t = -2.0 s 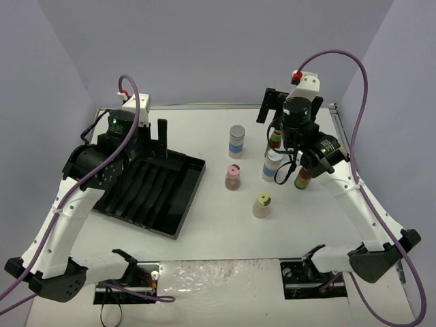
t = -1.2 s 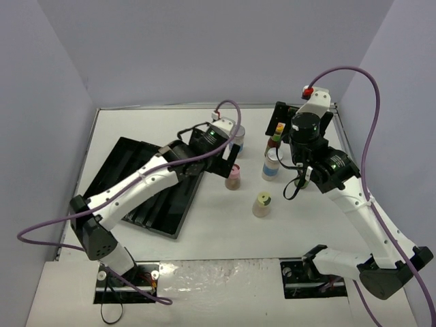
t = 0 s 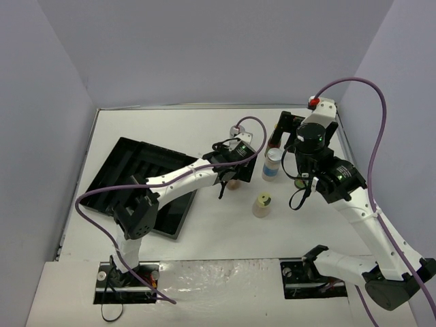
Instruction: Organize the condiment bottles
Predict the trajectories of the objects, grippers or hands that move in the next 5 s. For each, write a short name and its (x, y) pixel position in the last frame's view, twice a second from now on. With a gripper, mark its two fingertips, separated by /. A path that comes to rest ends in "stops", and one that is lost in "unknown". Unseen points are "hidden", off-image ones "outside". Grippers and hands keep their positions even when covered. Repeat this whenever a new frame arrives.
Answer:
pink-capped spice jar: (233, 177) (233, 177) (233, 177) hidden (167, 138) (147, 146) (148, 148) (149, 149) (149, 151) (149, 151) hidden
robot's left gripper: (227, 168)/(247, 174) (229, 174)/(241, 177) (231, 174)/(240, 176) (218, 153)/(228, 155) (156, 134)/(166, 132) (140, 146)/(149, 143) (144, 146)/(153, 144) (145, 148)/(154, 146) (145, 151)/(159, 147) (138, 154)/(158, 148) (185, 170)/(209, 173)
robot's right gripper: (279, 127)/(307, 134) (279, 129)/(308, 136) (279, 132)/(307, 138) (279, 133)/(307, 139) (278, 134)/(307, 140) (277, 137)/(305, 143) (276, 139)/(304, 144) (276, 141)/(303, 146) stops

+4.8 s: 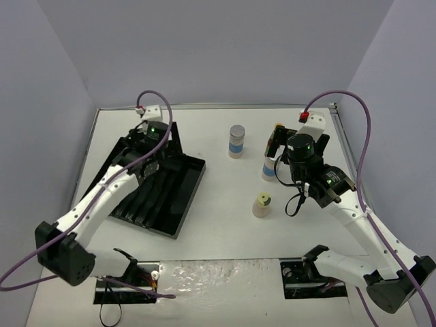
yellow-capped spice jar: (262, 205) hidden hidden hidden hidden hidden hidden (164, 145) (168, 155) (170, 158) (170, 158)
robot's left gripper: (151, 148)/(175, 143) (209, 187)/(233, 197) (249, 195)/(270, 208) (259, 197)/(278, 211) (264, 199)/(272, 204) (239, 175)/(250, 179) (163, 131)/(174, 129) (158, 140)/(168, 138) (164, 149)/(174, 148) (166, 155)/(175, 153) (161, 154)/(181, 151)
robot's right gripper: (276, 142)/(303, 148) (280, 142)/(308, 149) (284, 143)/(311, 150) (287, 142)/(314, 150) (288, 142)/(315, 150) (288, 142)/(316, 150) (286, 143)/(314, 150) stops

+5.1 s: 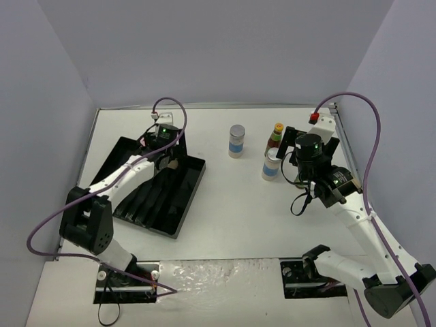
blue-labelled shaker with silver lid: (236, 142) (236, 142) (236, 142) (236, 142) (236, 142) (230, 142) (209, 125) (134, 134) (110, 142) (114, 142) (119, 144)
robot's left gripper: (162, 152)/(182, 150) (206, 110)/(229, 112) (223, 125)/(243, 129) (231, 128)/(250, 133) (231, 136)/(245, 140) (228, 139)/(239, 143) (207, 118)/(220, 121) (113, 130)/(127, 126) (97, 145)/(110, 139) (107, 142)/(118, 137) (110, 141)/(121, 136)
robot's right gripper: (286, 146)/(313, 152) (288, 147)/(315, 155) (291, 148)/(319, 156) (292, 149)/(319, 157) (292, 149)/(320, 157) (293, 149)/(320, 157) (292, 151)/(320, 158) (290, 152)/(318, 160) (288, 152)/(315, 160) (287, 154)/(314, 161) (287, 156)/(314, 163)

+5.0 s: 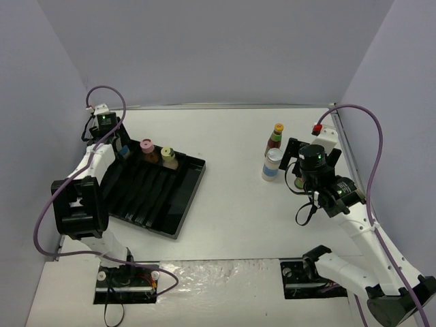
blue-labelled shaker with silver lid: (272, 165) (272, 165) (272, 165) (272, 165) (272, 165) (272, 165) (272, 165) (272, 165) (271, 163) (241, 166) (161, 147)
robot's left gripper: (112, 144)/(123, 139) (111, 146)/(127, 139) (97, 138)/(118, 128) (157, 106)/(184, 104) (250, 147)/(271, 159) (269, 152)/(288, 165) (269, 153)/(288, 165) (266, 149)/(284, 159) (271, 153)/(280, 158) (253, 160)/(264, 166) (166, 133)/(182, 133)
robot's right gripper: (287, 157)/(314, 163) (287, 156)/(314, 163) (287, 156)/(314, 163) (295, 150)/(321, 159) (314, 138)/(339, 152) (314, 138)/(338, 153) (314, 138)/(337, 153) (313, 138)/(337, 153) (313, 138)/(337, 153) (313, 139)/(336, 154) (304, 138)/(328, 151)

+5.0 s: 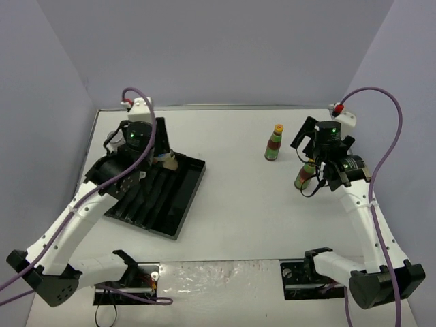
blue-labelled shaker with silver lid: (156, 146) (112, 166) (110, 161) (109, 156) (109, 162) (109, 164) (109, 164) hidden hidden hidden hidden
robot's left gripper: (149, 136)/(165, 135) (98, 162)/(112, 155) (98, 157)/(110, 150) (94, 149)/(106, 142) (97, 159)/(108, 152) (94, 160)/(111, 149) (71, 151)/(90, 135) (116, 133)/(143, 125) (119, 168)/(147, 168) (116, 172)/(144, 172) (117, 174)/(146, 174)
robot's right gripper: (299, 139)/(323, 151) (283, 142)/(308, 151) (279, 144)/(303, 152) (277, 147)/(302, 155) (277, 146)/(302, 154) (277, 146)/(302, 154) (278, 146)/(303, 154) (275, 140)/(300, 147) (268, 131)/(292, 137) stops

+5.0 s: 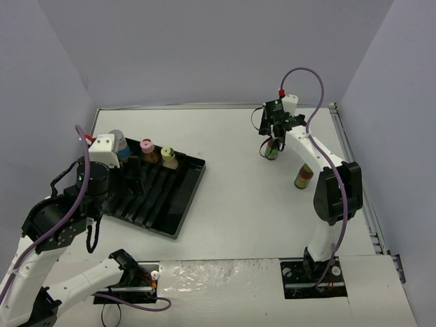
sauce bottle with orange cap: (274, 142) (274, 142) (274, 142) (274, 142) (274, 142) (266, 149) (241, 146) (204, 146) (195, 155) (190, 160) (186, 163)
robot's left gripper: (117, 174)/(146, 174) (115, 175)/(143, 175) (113, 176)/(142, 177) (111, 178)/(140, 178) (109, 179)/(138, 179) (110, 181)/(139, 182) (108, 182)/(137, 182) (105, 185)/(135, 183) (99, 187)/(129, 184) (96, 191)/(126, 187) (94, 192)/(125, 188)
robot's right gripper: (270, 132)/(291, 137) (269, 132)/(290, 137) (269, 134)/(287, 138) (271, 135)/(283, 138) (271, 135)/(279, 137) (262, 142)/(270, 142) (235, 140)/(245, 139) (202, 140)/(212, 138) (190, 151)/(199, 148) (184, 153)/(192, 151) (182, 157)/(191, 155)

